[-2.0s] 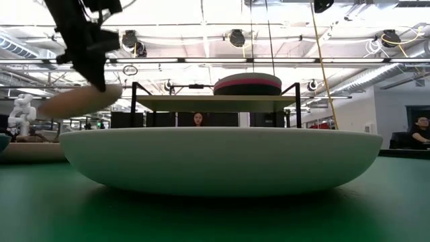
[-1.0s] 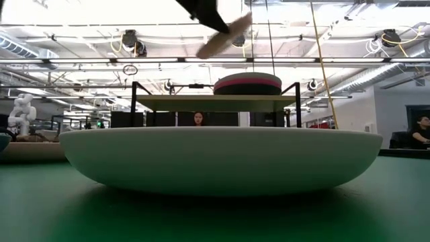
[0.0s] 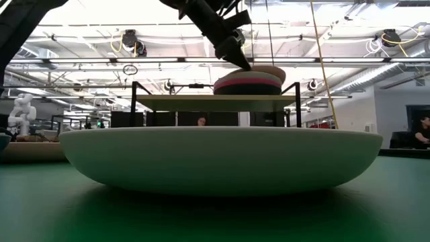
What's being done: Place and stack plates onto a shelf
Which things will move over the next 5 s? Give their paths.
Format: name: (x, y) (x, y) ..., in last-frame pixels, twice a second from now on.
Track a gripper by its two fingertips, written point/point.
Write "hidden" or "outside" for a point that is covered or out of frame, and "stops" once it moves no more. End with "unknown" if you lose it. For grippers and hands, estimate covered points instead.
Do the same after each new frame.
robot's left gripper: (250, 67)/(250, 68) (241, 52)/(242, 56) (249, 10)/(251, 9) outside outside outside (213, 2)/outside (204, 33)/(206, 20) (175, 31)/(174, 16) (167, 29)/(166, 14) (167, 30)/(166, 15)
robot's right gripper: outside outside outside outside (333, 9)/(327, 17) (345, 15)/(336, 24) (348, 23)/(340, 32) (378, 71)/(366, 80) outside outside outside

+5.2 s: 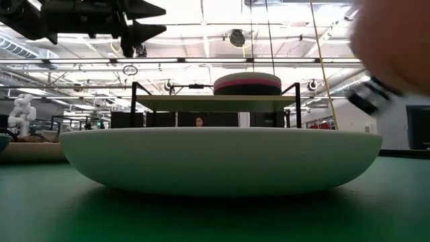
pink plate: (410, 37) (272, 1) (223, 10) (183, 31) (182, 62) (184, 70) (184, 73) (183, 78) (185, 86) (184, 94) (184, 95)
robot's left gripper: (167, 27)/(166, 11) outside outside outside outside outside (150, 0)/outside outside outside (151, 7)/outside (151, 11)/(155, 2)
robot's right gripper: (384, 83)/(383, 83) (262, 5)/(262, 5) (227, 25)/(227, 25) (204, 43)/(204, 43) (204, 68)/(204, 68) (204, 69)/(204, 69) (206, 73)/(206, 73) (207, 75)/(207, 76) (205, 76)/(208, 77) (201, 68)/(203, 68) (200, 83)/(200, 81)

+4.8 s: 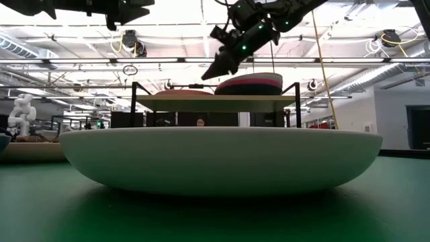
robot's left gripper: (151, 11)/(155, 2) (154, 18)/(159, 10) (182, 54)/(187, 54) (187, 80)/(190, 85) (182, 95)/(184, 100) (186, 95)/(186, 96) (187, 89)/(187, 89) stops
robot's right gripper: (201, 78)/(202, 77) (202, 82)/(202, 80) outside outside outside stops

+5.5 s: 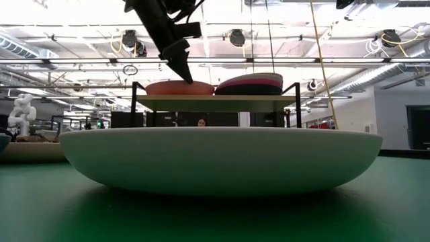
robot's left gripper: (192, 83)/(192, 83) (199, 78)/(199, 78) (200, 77)/(200, 77) (200, 77)/(200, 77) (199, 76)/(199, 76) (167, 55)/(166, 55) (124, 66)/(119, 64) (111, 66)/(104, 67) (86, 102)/(80, 103) (86, 104)/(81, 104) (97, 100)/(94, 98)
robot's right gripper: outside outside outside outside (354, 1)/(348, 7) (352, 1)/(346, 8) outside/(353, 1) outside/(352, 4) (357, 9)/(350, 16) (357, 5)/(350, 12) (358, 4)/(350, 11)

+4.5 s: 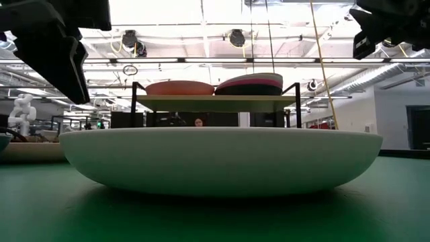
large beige plate: (42, 152) (42, 152) (42, 152) (42, 152) (42, 152) (42, 152) (42, 152) (42, 152) (42, 152) (77, 104) (126, 64)
robot's left gripper: (86, 104)/(81, 104) (97, 100)/(94, 98) (101, 98)/(98, 96) (106, 99)/(103, 98) (110, 101)/(108, 101) (100, 104)/(98, 104) (75, 110)/(71, 110) (55, 129)/(51, 133) (42, 159)/(38, 166) (52, 124)/(52, 124) (140, 30)/(140, 30)

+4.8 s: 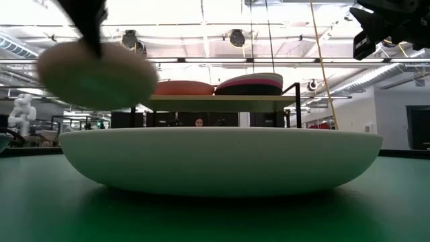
large beige plate: (97, 76) (169, 46) (183, 74) (181, 79) stops
robot's left gripper: (97, 64)/(97, 64) (172, 39)/(172, 39) (189, 68)/(189, 68) (184, 78)/(184, 79) (182, 71)/(183, 73) (189, 37)/(193, 34) (177, 12)/(181, 2) (98, 96)/(96, 90) (115, 90)/(115, 87) (143, 37)/(149, 25) (152, 32)/(157, 19)
robot's right gripper: (358, 2)/(350, 10) (358, 2)/(350, 10) (358, 3)/(350, 10) (358, 3)/(350, 11) (358, 3)/(350, 11) (358, 4)/(350, 11) (361, 5)/(353, 13) (364, 6)/(355, 14) (347, 26)/(339, 32) (339, 72)/(329, 75) (356, 68)/(333, 68)

